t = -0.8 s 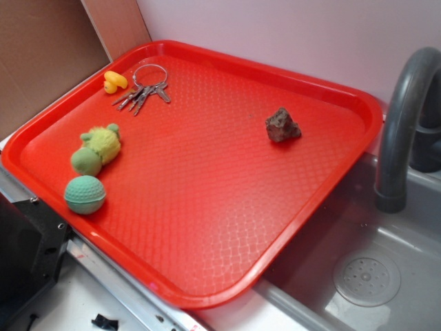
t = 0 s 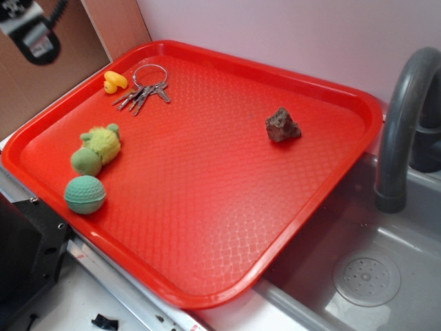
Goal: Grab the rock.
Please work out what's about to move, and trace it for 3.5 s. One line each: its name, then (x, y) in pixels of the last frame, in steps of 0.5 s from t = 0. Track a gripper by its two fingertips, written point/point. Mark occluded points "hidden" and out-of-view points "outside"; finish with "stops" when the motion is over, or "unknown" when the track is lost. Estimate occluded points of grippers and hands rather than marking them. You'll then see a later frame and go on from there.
brown rock: (283, 126) (283, 126) (283, 126) (283, 126) (283, 128) hidden hidden (122, 10)
robot's right gripper: (25, 14)/(50, 41) (133, 27)/(136, 70) (236, 52)/(224, 92) (291, 96)/(274, 130) (301, 123)/(283, 154) (296, 125)/(283, 150) (223, 63)/(229, 82) outside/(126, 7)

